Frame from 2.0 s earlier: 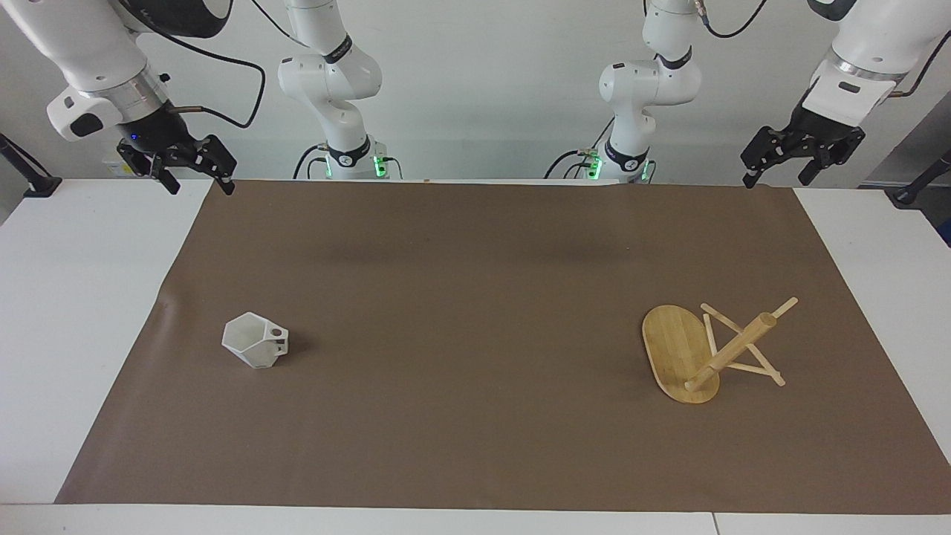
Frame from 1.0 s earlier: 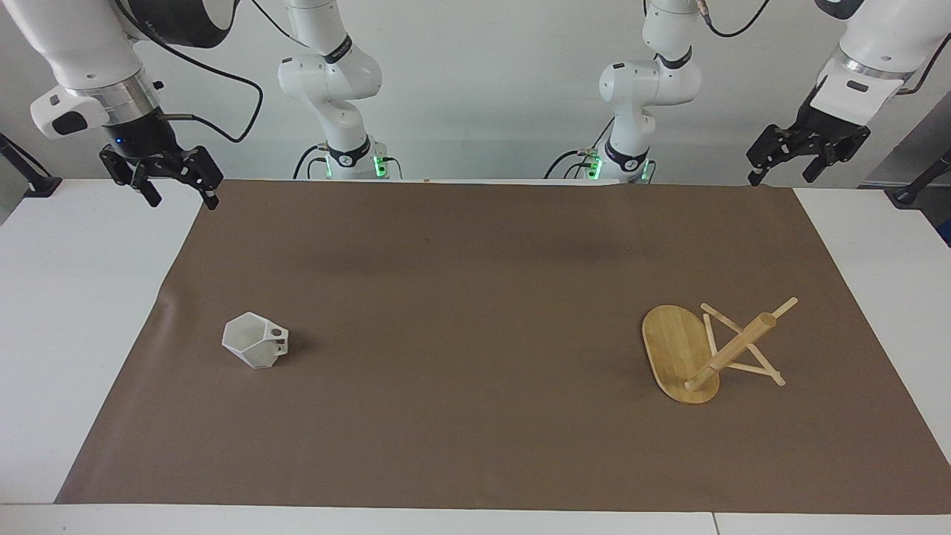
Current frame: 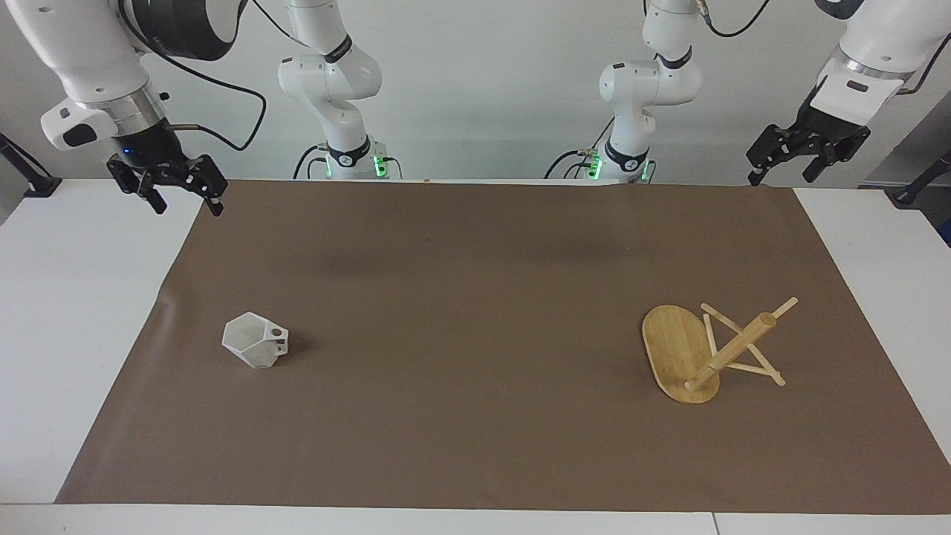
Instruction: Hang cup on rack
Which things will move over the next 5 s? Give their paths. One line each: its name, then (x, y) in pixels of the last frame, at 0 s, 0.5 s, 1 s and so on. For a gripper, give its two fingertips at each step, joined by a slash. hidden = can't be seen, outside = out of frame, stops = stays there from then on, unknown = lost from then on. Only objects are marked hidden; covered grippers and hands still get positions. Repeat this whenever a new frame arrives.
white hexagonal cup: (256, 340) (256, 340) (256, 340) (256, 340) (256, 340) (256, 340) (251, 340) (257, 333) (262, 309) (278, 270) (378, 215)
robot's right gripper: (164, 211)/(217, 213) (172, 253)/(225, 251) (177, 312)/(228, 309) (194, 334)/(242, 331) (199, 342)/(243, 340) (209, 343)/(237, 342) (225, 342)/(227, 342) (231, 332)/(233, 331) (231, 291)/(233, 291) (273, 248)/(275, 247) (342, 224)/(344, 223)

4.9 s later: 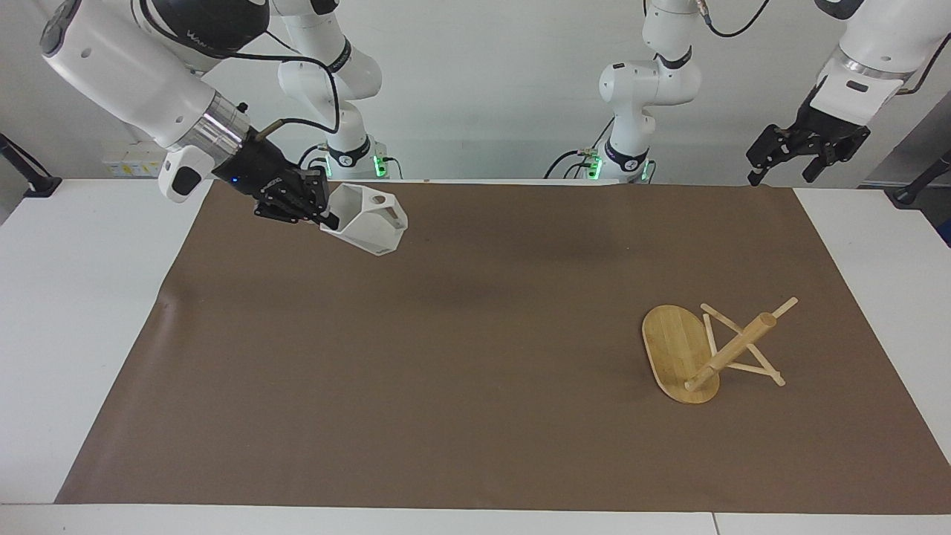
white hexagonal cup: (366, 218) (437, 199) (483, 192) (544, 186) (568, 179) (579, 173) (598, 170) stops
robot's left gripper: (756, 182)/(807, 178) (756, 181)/(807, 177) (721, 186)/(757, 175) (690, 194)/(701, 172) (670, 205)/(663, 173) (640, 218)/(633, 179) (629, 209)/(623, 169) (629, 208)/(622, 168) (635, 207)/(623, 167) (625, 205)/(612, 164) (620, 207)/(608, 175)
robot's right gripper: (332, 228)/(334, 227) (405, 212)/(406, 211) (453, 208)/(454, 206) (513, 206)/(514, 204) (540, 196)/(541, 194) (553, 189)/(554, 188) (565, 189)/(567, 187) stops

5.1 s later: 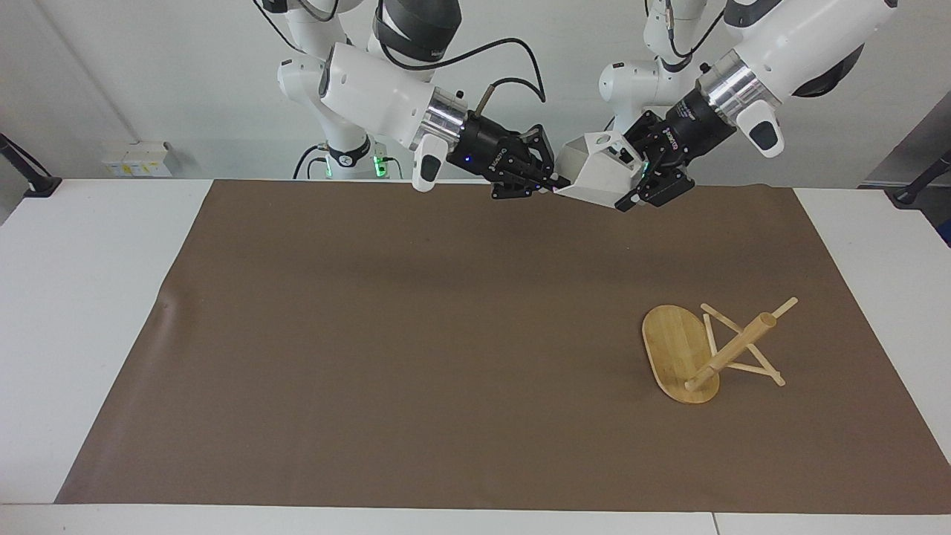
white hexagonal cup: (599, 169) (600, 170) (611, 177) (623, 206) (643, 248) (653, 278) (656, 295) (667, 307) (687, 322) (694, 326) (703, 331)
robot's left gripper: (620, 206)/(609, 177) (621, 205)/(610, 176) (635, 210)/(620, 181) (648, 235)/(627, 207) (672, 266)/(641, 240) (675, 287)/(642, 265) (673, 299)/(641, 280) (679, 313)/(647, 297) (690, 318)/(659, 305) (691, 321)/(661, 312) (699, 324)/(670, 317)
robot's right gripper: (567, 191)/(569, 189) (568, 190)/(570, 188) (559, 198)/(579, 177) (540, 208)/(575, 171) (464, 255)/(506, 225) (344, 277)/(392, 260) (235, 272)/(288, 265) (186, 237)/(239, 237) (179, 202)/(232, 202) (185, 198)/(236, 199) (191, 191)/(242, 194)

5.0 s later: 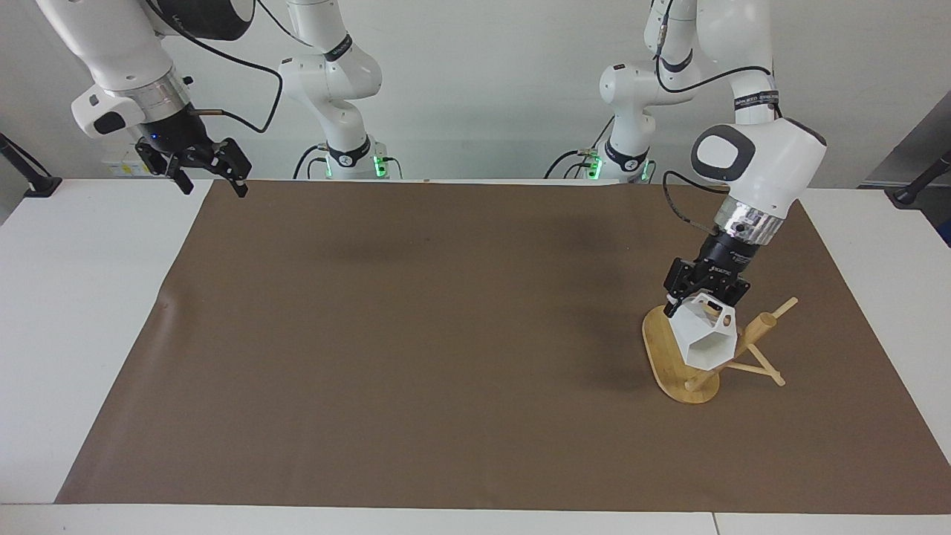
robot's left gripper: (699, 324)/(670, 317) (700, 325)/(672, 319) (709, 323)/(669, 314) (713, 318)/(673, 307) (726, 297)/(680, 284) (718, 279)/(672, 252) (687, 252)/(665, 217) (682, 238)/(691, 211) (687, 229)/(712, 211) (721, 204)/(767, 197) (737, 191)/(788, 185)
robot's right gripper: (191, 191)/(242, 194) (189, 197)/(240, 200) (184, 208)/(235, 213) stops

